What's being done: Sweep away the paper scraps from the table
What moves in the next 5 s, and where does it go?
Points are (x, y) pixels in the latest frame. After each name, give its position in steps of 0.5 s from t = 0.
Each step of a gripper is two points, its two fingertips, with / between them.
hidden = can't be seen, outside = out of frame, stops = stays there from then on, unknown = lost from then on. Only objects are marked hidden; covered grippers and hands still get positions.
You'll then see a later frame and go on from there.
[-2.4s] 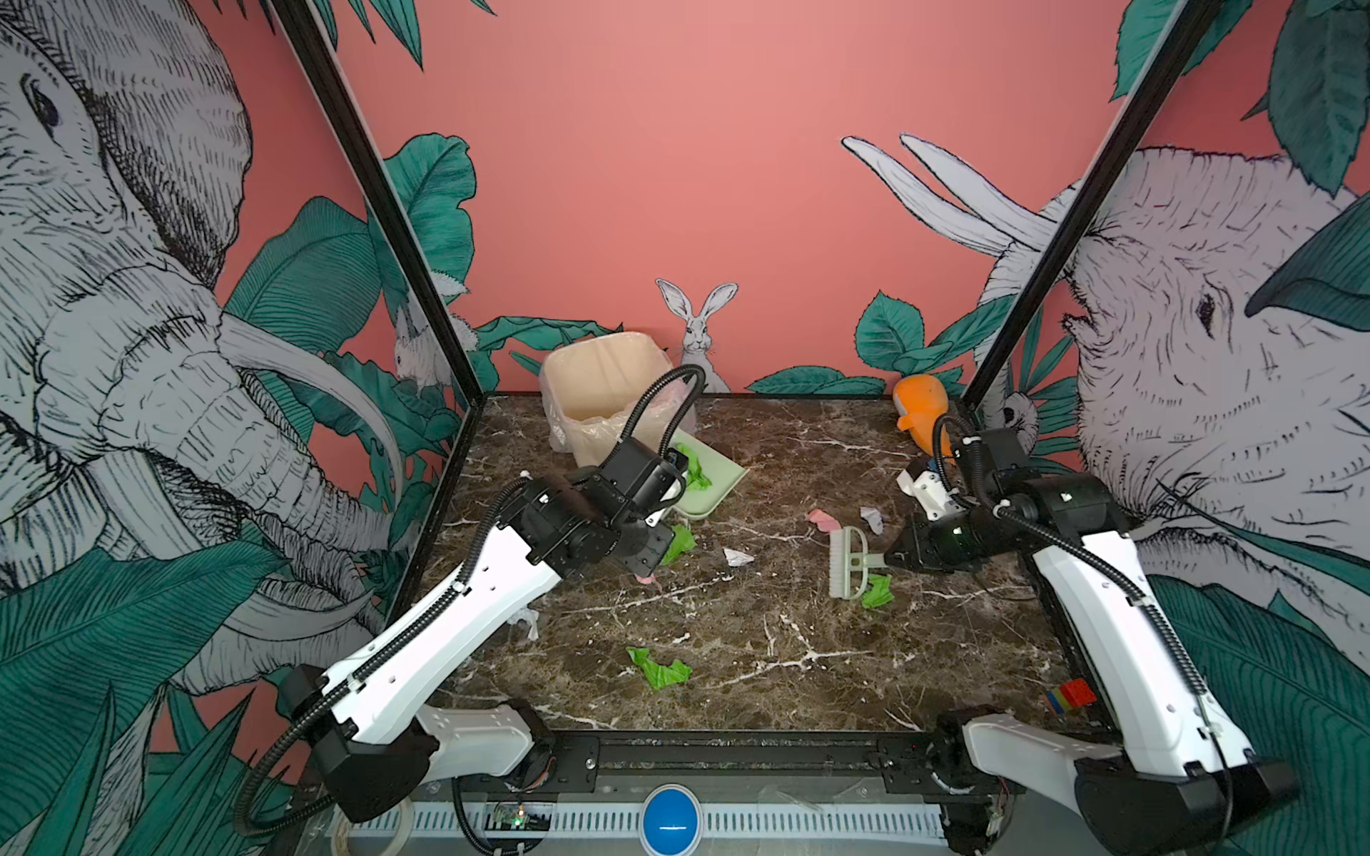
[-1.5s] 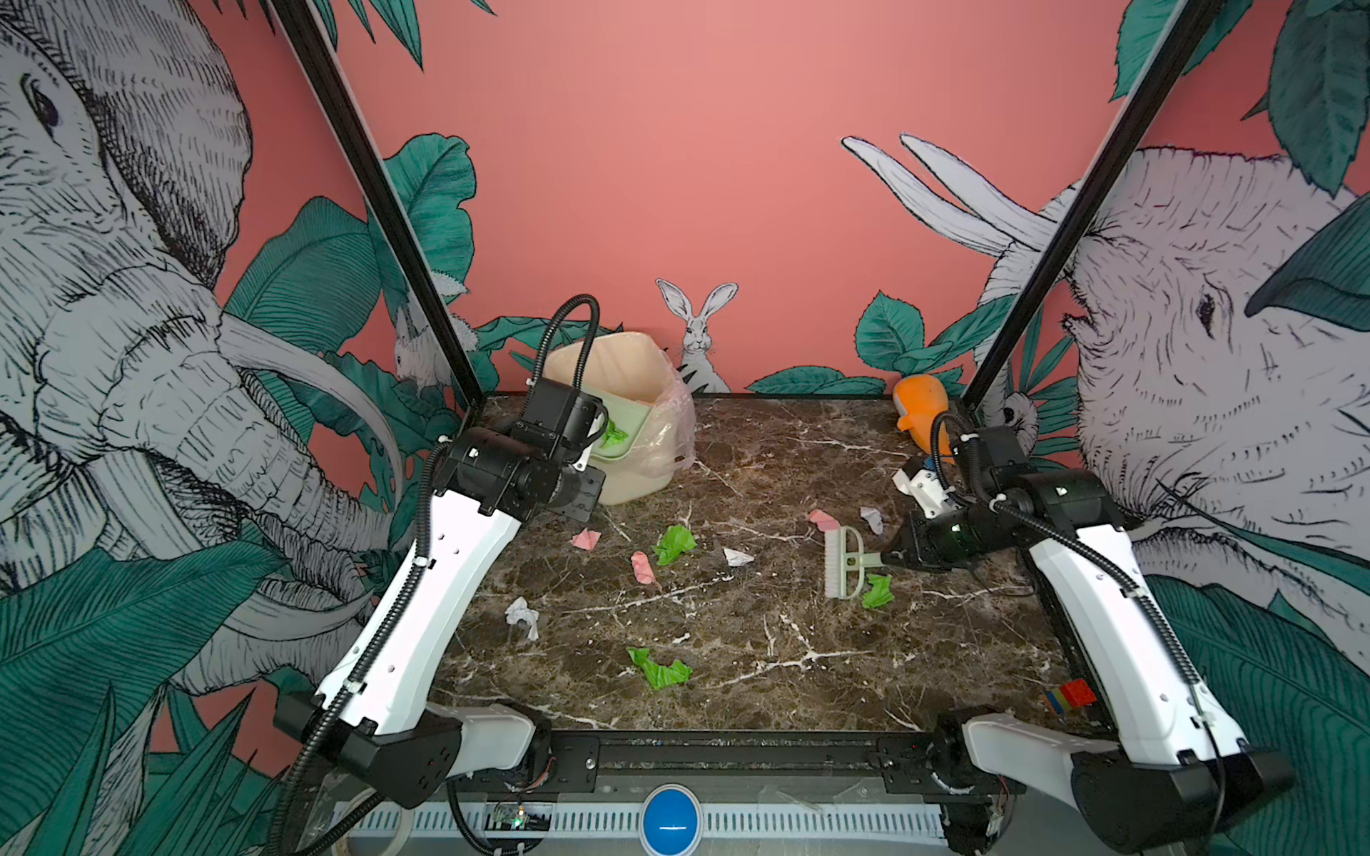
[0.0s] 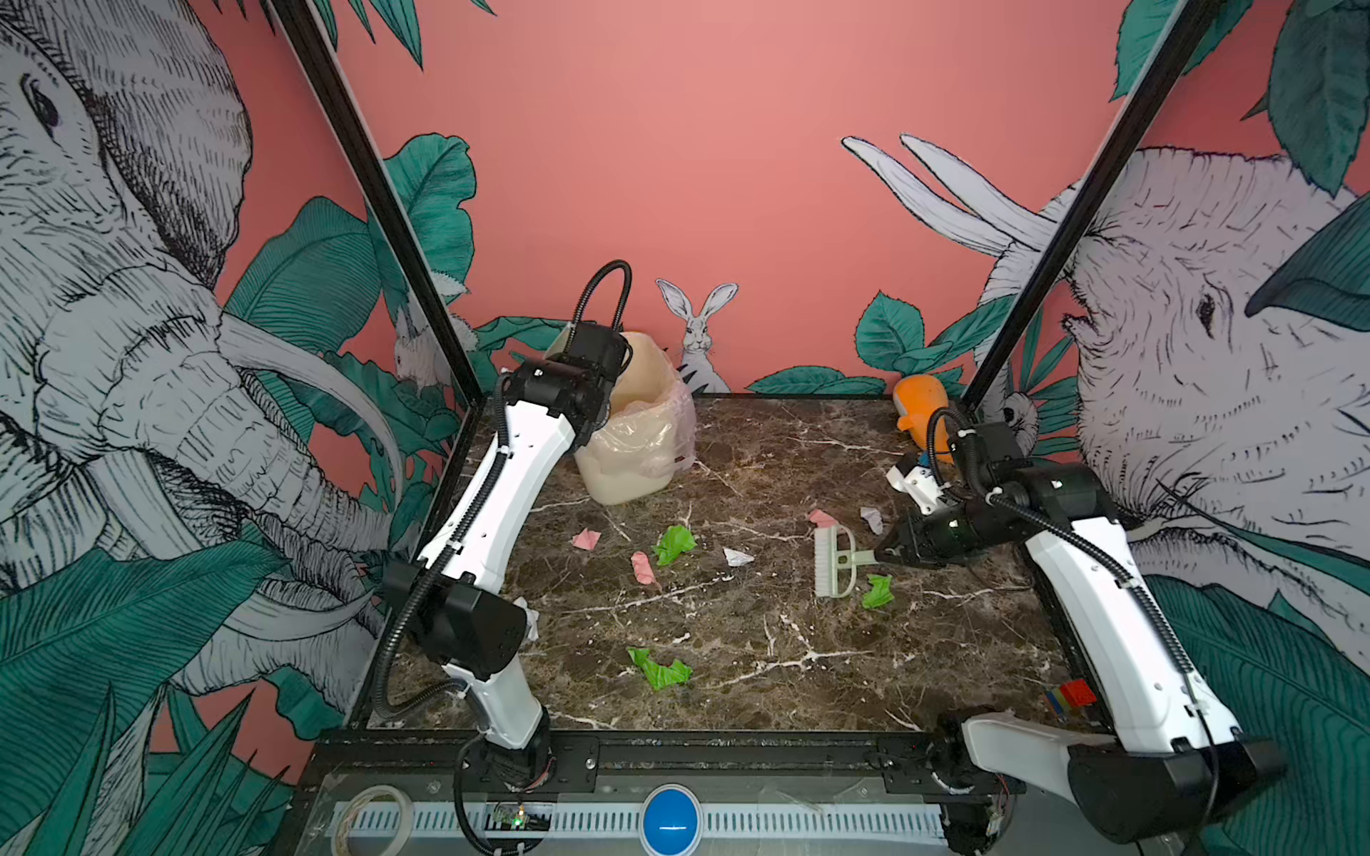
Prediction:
pale green dustpan: (584, 364) (590, 359) (597, 358) (605, 343) (641, 347) (709, 425) (752, 510) (780, 550) (796, 582) (794, 603) (797, 615)
pale green hand brush: (841, 561) (840, 562) (835, 563) (833, 564) (852, 568) (888, 577) (911, 583) (918, 585) (919, 586) (910, 584) (893, 587)
robot's left gripper: (538, 413)/(545, 419) (552, 394)/(556, 402) (557, 388)/(560, 396) (556, 375)/(558, 384) (591, 373)/(597, 380) (650, 469)/(657, 476) (703, 560)/(709, 568) (734, 591)/(739, 599) (734, 602)/(739, 611) (736, 617)/(740, 625) (736, 624)/(740, 632)
robot's right gripper: (877, 554)/(878, 555) (875, 555)/(876, 555) (870, 554)/(872, 554) (868, 558)/(869, 558) (883, 563)/(884, 563) (915, 574)/(916, 574) (933, 581)/(935, 581) (932, 579)/(934, 579) (928, 573)/(929, 573) (916, 573)/(918, 573) (887, 582)/(888, 582)

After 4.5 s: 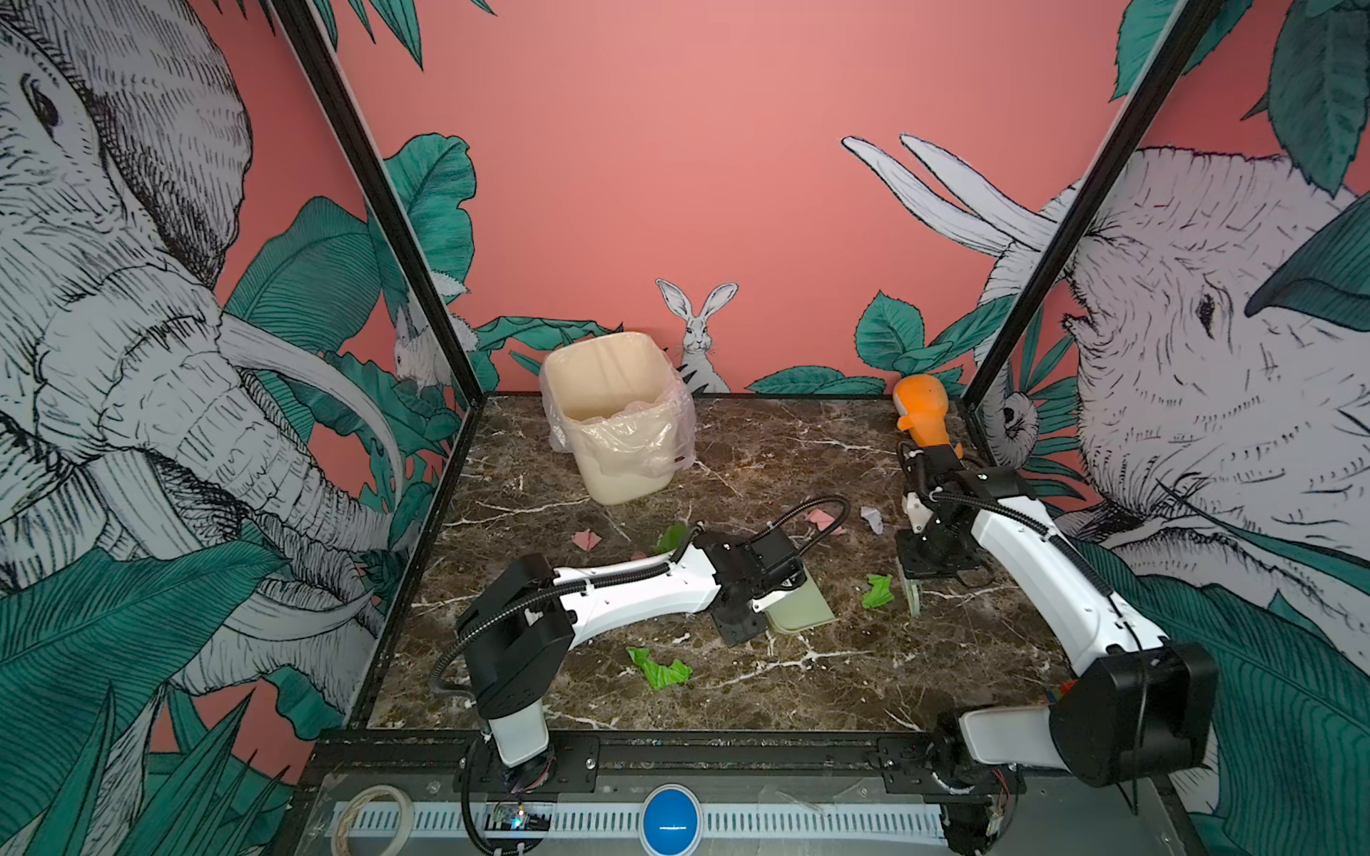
pale green dustpan: (794, 603) (797, 615) (799, 624) (802, 628) (803, 630) (803, 631) (807, 608) (778, 545) (719, 476) (651, 431) (582, 392)
pale green hand brush: (910, 584) (893, 587) (887, 594) (868, 602) (859, 592) (852, 578) (882, 586) (873, 587) (868, 583) stops
green paper scrap: (876, 591) (866, 604) (851, 617) (846, 620) (822, 627) (792, 636) (796, 618) (767, 561) (710, 493) (646, 446) (580, 404)
robot's left gripper: (736, 617)/(740, 625) (736, 624)/(740, 632) (741, 632)/(744, 640) (744, 635)/(747, 644) (745, 636)/(748, 644) (742, 638)/(745, 646) (743, 621)/(747, 630) (715, 573)/(720, 581) (661, 517)/(669, 523) (597, 476)/(607, 481) (538, 448)/(551, 451)
robot's right gripper: (916, 573)/(918, 573) (887, 582)/(888, 582) (903, 584)/(904, 584) (882, 592)/(883, 592) (837, 593)/(839, 593) (872, 570)/(874, 570) (901, 581)/(902, 581) (895, 582)/(897, 582) (890, 578)/(891, 578) (887, 571)/(888, 571) (886, 567)/(887, 567)

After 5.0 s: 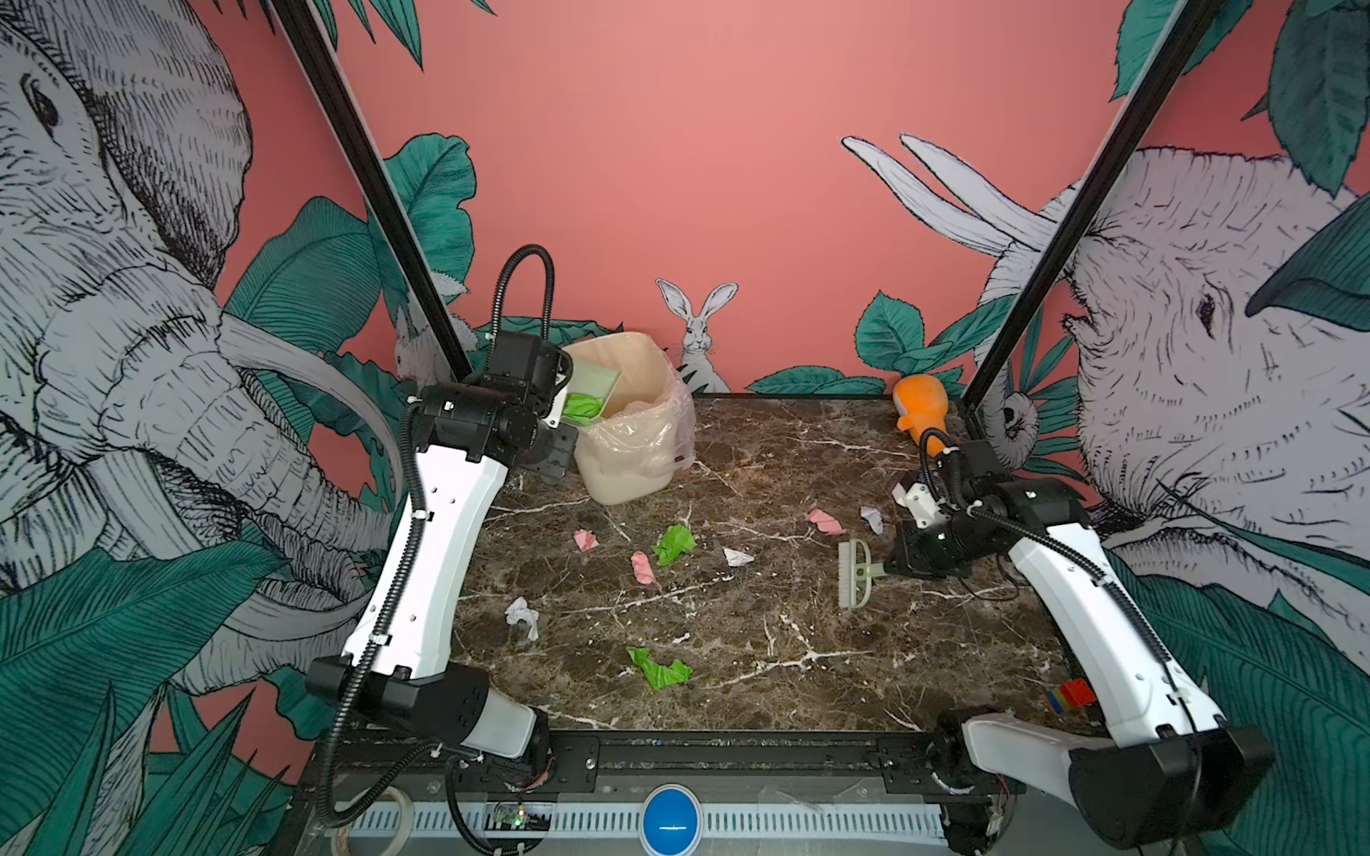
pale green dustpan: (582, 392) (576, 384) (567, 381) hidden hidden hidden (588, 381) (586, 372) (588, 365) (623, 373) (703, 374)
robot's left gripper: (538, 448)/(551, 451) (526, 422)/(537, 427) (530, 407)/(537, 412) (558, 401)/(563, 407) (562, 387)/(565, 393) (563, 377)/(564, 383) (562, 394)/(563, 398) (560, 380)/(559, 384) (563, 366)/(562, 370) (554, 373)/(553, 377) (633, 378)/(634, 382)

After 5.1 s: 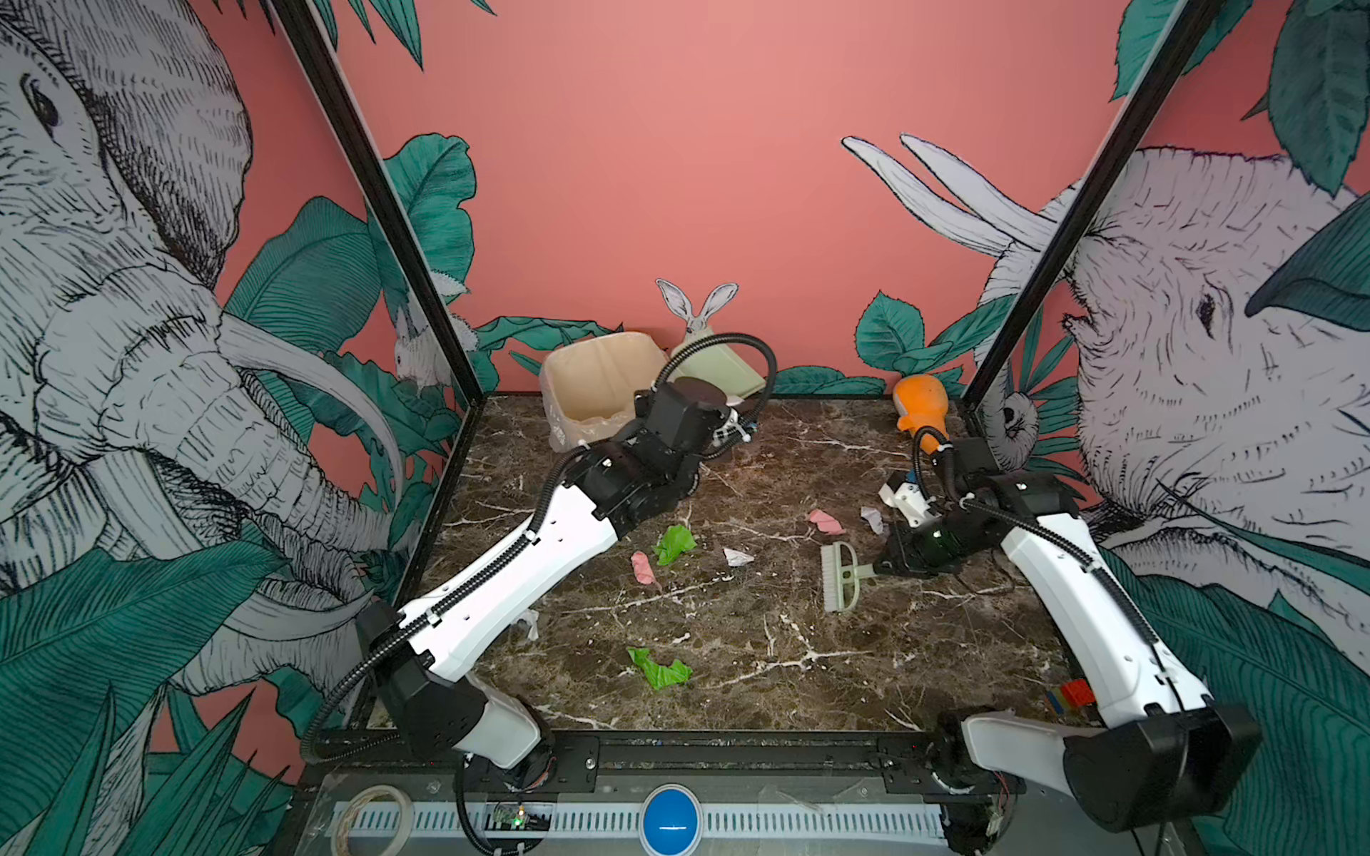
pale green dustpan: (719, 374) (779, 494) (809, 593) (816, 634) (819, 642) stops
pale green hand brush: (848, 576) (877, 577) (896, 580) stops
robot's left gripper: (663, 395)/(663, 399) (734, 525)/(735, 529) (750, 616)/(750, 619) (753, 634)/(755, 643) (752, 645)/(758, 669) (756, 643)/(762, 666) (760, 643)/(766, 665) (768, 625)/(773, 649) (762, 626)/(766, 651) (765, 626)/(769, 650) (760, 605)/(760, 640)
robot's right gripper: (877, 568)/(878, 568) (909, 570)/(910, 571) (921, 576)/(922, 577) stops

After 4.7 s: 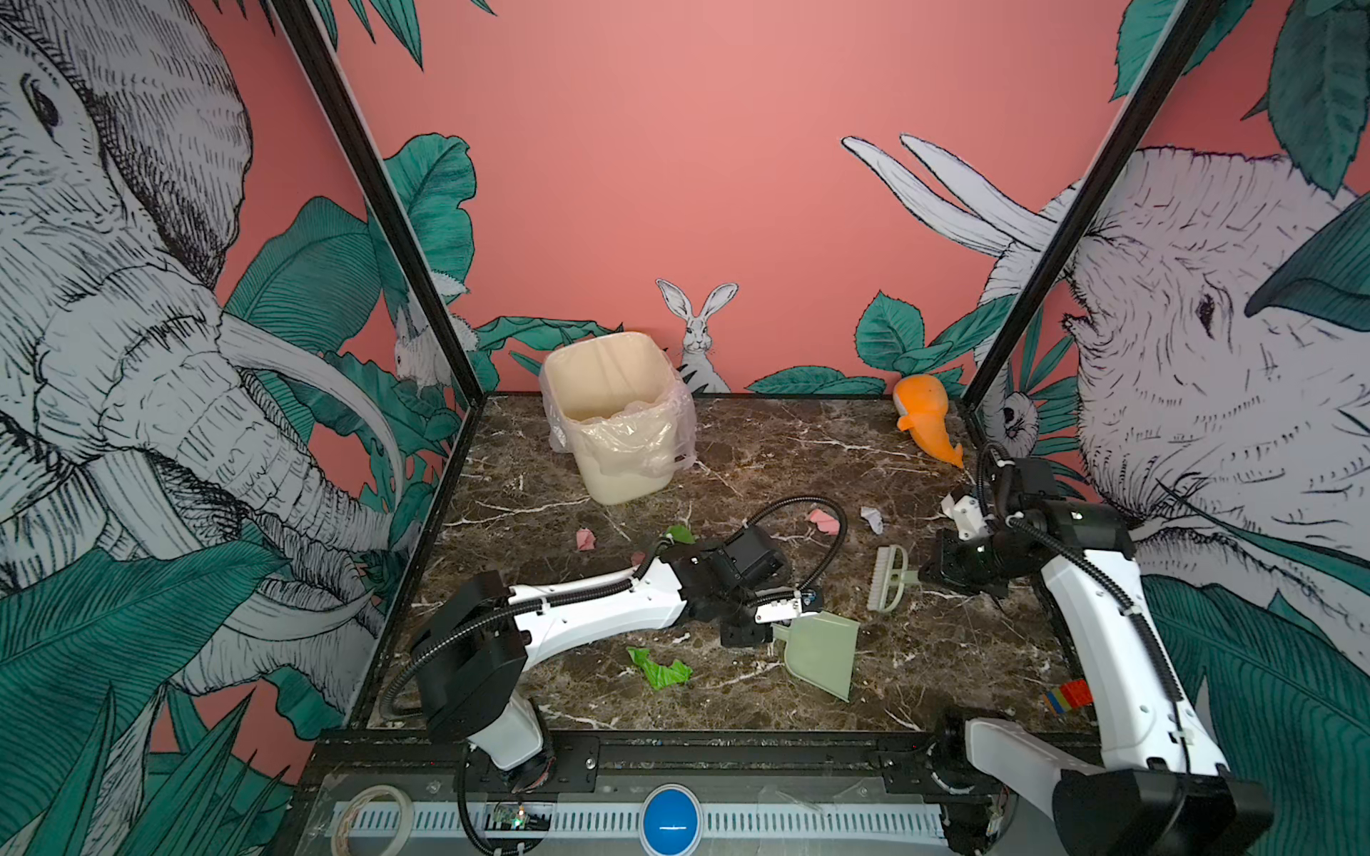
pale green dustpan: (818, 651) (818, 651) (818, 651) (818, 651) (818, 650) (818, 649) (818, 642) (815, 634) (804, 623) (790, 615) (779, 613)
pale green hand brush: (897, 578) (897, 577) (897, 576) (897, 576) (897, 576) (897, 576) (897, 576) (897, 576) (894, 557) (868, 496) (844, 489)
robot's left gripper: (767, 608)/(769, 637) (765, 605)/(764, 639) (753, 632)/(755, 661) (760, 635)/(763, 662) (772, 631)/(775, 653) (767, 642)/(770, 660) (764, 641)/(767, 654) (762, 640)/(764, 650) (749, 631)/(751, 640) (734, 626)/(737, 635) (726, 625)/(730, 634)
robot's right gripper: (921, 575)/(922, 575) (921, 575)/(923, 575) (921, 575)/(923, 575) (923, 574)/(924, 575) (923, 574)/(924, 575) (923, 574)/(924, 575) (923, 574)/(924, 575) (923, 574)/(924, 575) (925, 554)/(926, 555) (870, 487)/(872, 486) (850, 474)/(851, 473)

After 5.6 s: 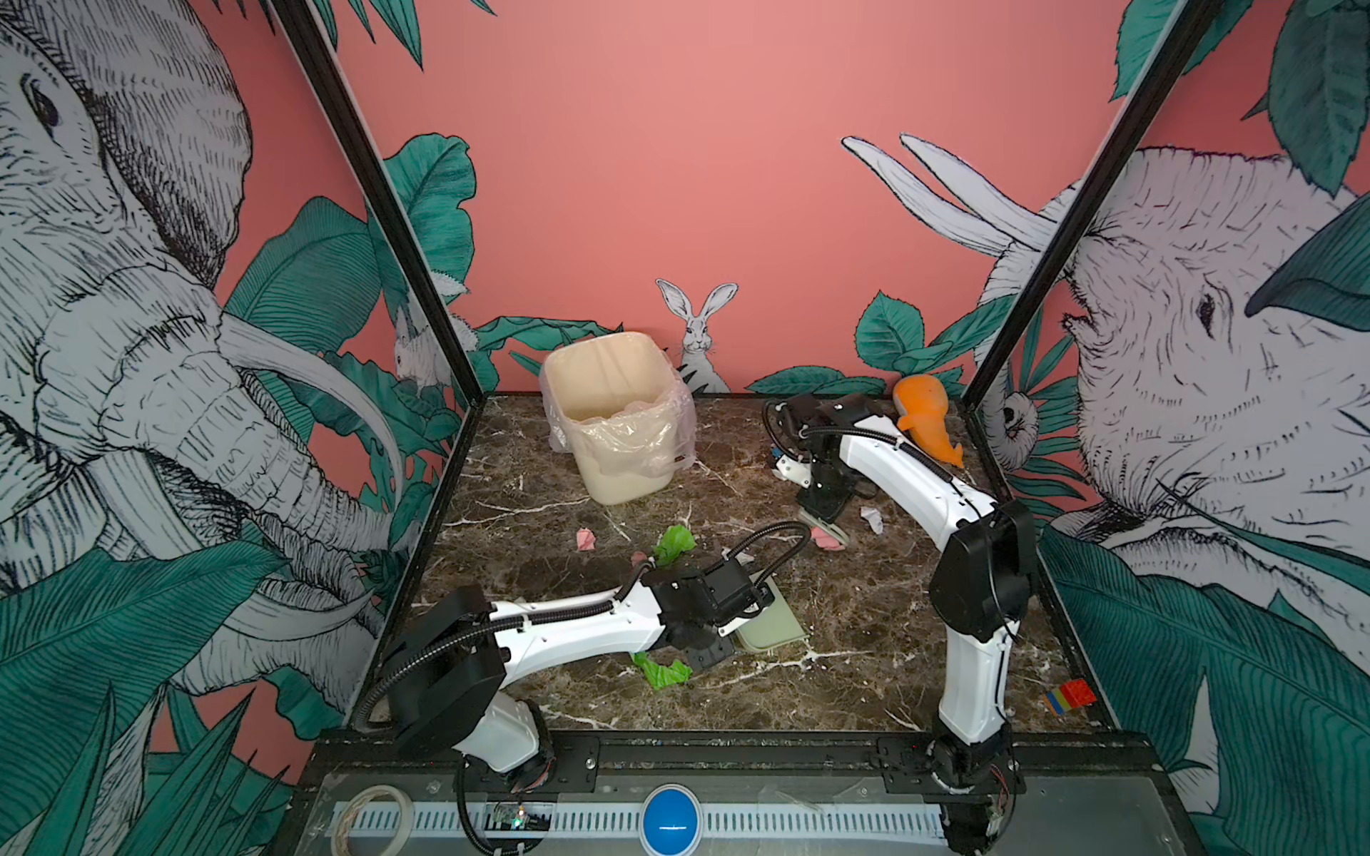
pale green dustpan: (764, 618) (762, 621) (762, 621) (762, 618) (763, 618) (767, 609) (769, 577) (747, 510) (687, 434) (607, 397) (574, 387)
pale green hand brush: (824, 522) (822, 548) (839, 556) (830, 569) (810, 581) (805, 582) (848, 555) stops
pink paper scrap: (824, 537) (798, 582) (798, 582) (797, 583) (785, 593) (771, 609) (769, 581) (746, 518) (687, 445) (607, 406) (574, 396)
robot's left gripper: (711, 633)/(715, 642) (708, 635)/(713, 644) (712, 633)/(716, 642) (711, 631)/(716, 640) (711, 631)/(716, 639) (716, 628)/(721, 636) (716, 603)/(721, 612) (702, 546)/(709, 553) (633, 471)/(642, 477) (554, 443)/(564, 446) (536, 423)/(546, 426)
robot's right gripper: (826, 516)/(827, 515) (830, 534)/(831, 533) (845, 542)/(846, 541) (836, 557)/(838, 556) (814, 568)/(815, 567) (820, 563)/(821, 563) (866, 550)/(867, 550) stops

